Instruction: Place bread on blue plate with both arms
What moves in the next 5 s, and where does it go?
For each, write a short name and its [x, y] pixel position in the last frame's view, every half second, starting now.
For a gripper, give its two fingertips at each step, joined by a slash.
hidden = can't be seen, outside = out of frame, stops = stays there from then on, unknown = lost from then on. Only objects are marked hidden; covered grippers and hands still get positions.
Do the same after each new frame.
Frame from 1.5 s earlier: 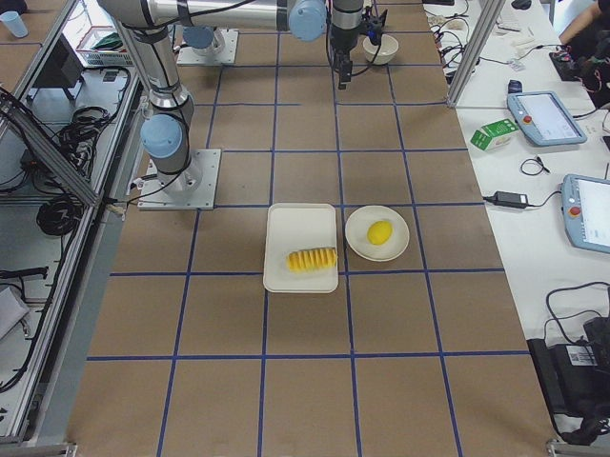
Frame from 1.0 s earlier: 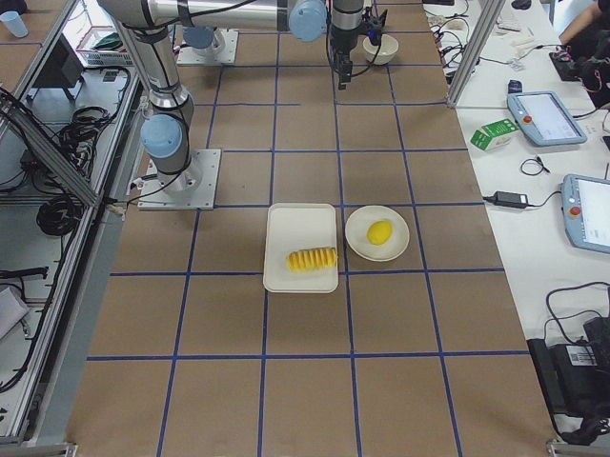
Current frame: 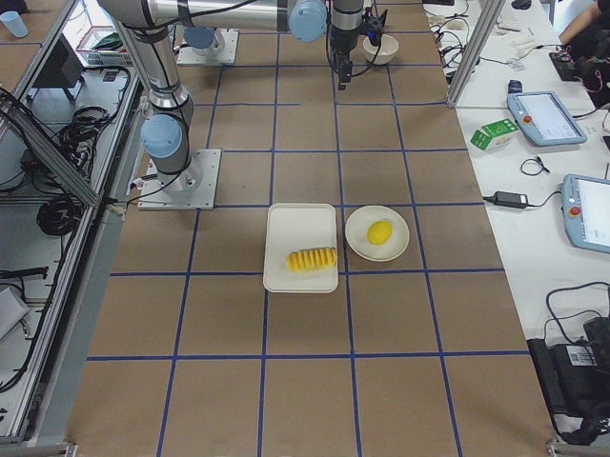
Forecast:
robot's right gripper: [336, 69]/[341, 89] [336, 70]/[341, 89] [336, 70]/[341, 89] [335, 69]/[340, 88] [335, 66]/[337, 85] [334, 66]/[336, 85] [334, 67]/[336, 86] [333, 67]/[335, 86] [333, 67]/[335, 86] [333, 68]/[335, 87] [331, 95]/[336, 114]

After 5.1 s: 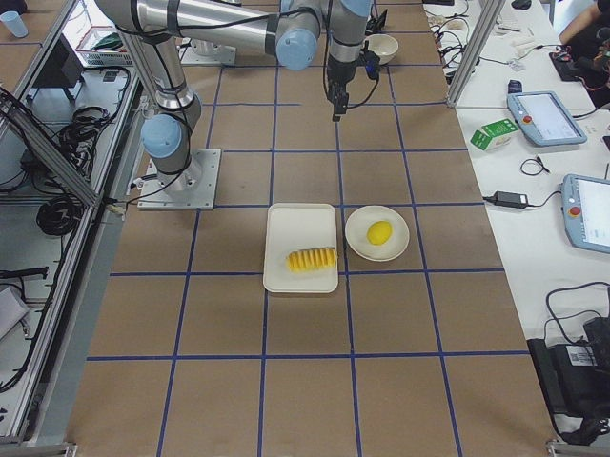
yellow ridged bread: [312, 259] [312, 259] [312, 259] [312, 259] [312, 259] [312, 259] [312, 260] [313, 254] [317, 241] [328, 208] [334, 186]
blue plate: hidden hidden hidden hidden hidden hidden [348, 52] [342, 72] [337, 89] [332, 96] [331, 101]
robot's left gripper: outside outside outside outside outside outside [344, 32]/[344, 32] [339, 61]/[339, 61] [335, 76]/[335, 76] [332, 83]/[332, 83] [332, 81]/[335, 84]
robot's right gripper: [331, 103]/[336, 123] [321, 174]/[323, 197] [308, 227]/[312, 252] [309, 249]/[314, 274] [311, 251]/[316, 277] [315, 250]/[319, 274] [316, 259]/[318, 267] [317, 259]/[318, 263] [319, 247]/[320, 251] [332, 213]/[333, 216] [340, 185]/[340, 188]

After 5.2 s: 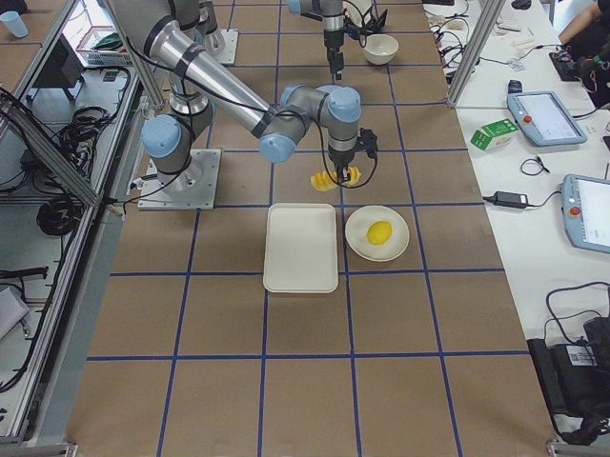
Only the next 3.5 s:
yellow ridged bread: [335, 179] [335, 136] [335, 123] [335, 114] [335, 107] stops
robot's left gripper: [335, 71]/[341, 77] [345, 28]/[351, 38] outside outside outside outside outside outside
robot's right gripper: [341, 175]/[341, 178] [339, 131]/[340, 134] [337, 105]/[338, 108] [338, 105]/[338, 108] [340, 97]/[340, 110] [350, 78]/[351, 96] [337, 62]/[340, 81] [332, 54]/[335, 73]

